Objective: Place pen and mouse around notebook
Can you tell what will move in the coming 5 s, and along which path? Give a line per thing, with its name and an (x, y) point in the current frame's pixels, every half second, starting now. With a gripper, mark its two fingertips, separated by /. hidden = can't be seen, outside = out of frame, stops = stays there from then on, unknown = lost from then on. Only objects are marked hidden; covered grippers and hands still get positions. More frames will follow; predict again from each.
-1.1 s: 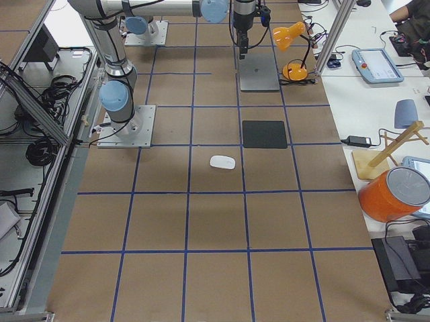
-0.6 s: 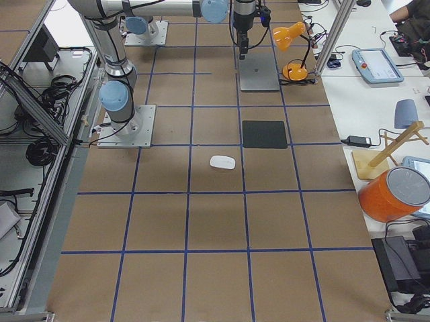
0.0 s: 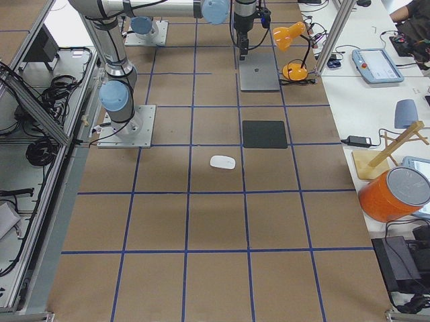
white computer mouse: (222, 162) (222, 162) (222, 162) (222, 162) (222, 162) (222, 162) (227, 158) (239, 146) (257, 130) (265, 128) (264, 129)
pink pen: hidden hidden (220, 11) (220, 11) (220, 11) (220, 11) (222, 16) (225, 29) (223, 46) (220, 59) (218, 70)
left gripper: outside outside (222, 13)/(222, 9) (221, 14)/(221, 10) (221, 14)/(221, 10) (221, 13)/(221, 10) (223, 17)/(222, 15) (227, 29)/(224, 27) (225, 47)/(222, 46) (223, 59)/(219, 59) (224, 65)/(213, 64)
right gripper: (242, 60)/(242, 54) (240, 99)/(240, 92) (239, 137)/(239, 130) (233, 161)/(233, 152) (228, 168)/(228, 159) (224, 170)/(225, 159) (227, 165)/(228, 154) (239, 153)/(239, 142) (258, 136)/(258, 126) (267, 133)/(266, 124) (267, 135)/(266, 125)

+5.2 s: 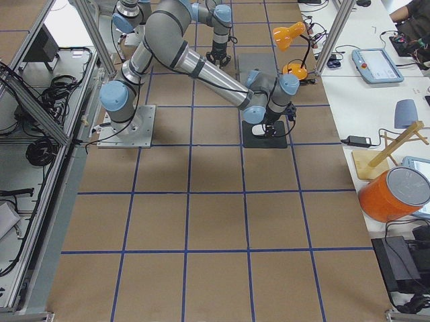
left gripper: (225, 67)/(211, 66) (230, 43)/(215, 40) outside outside outside outside outside outside outside outside outside
right gripper: (267, 136)/(266, 125) (269, 114)/(269, 105) (262, 91)/(262, 83) (249, 67)/(249, 60) (241, 51)/(241, 45) (241, 51)/(241, 45) (241, 50)/(241, 44) stops

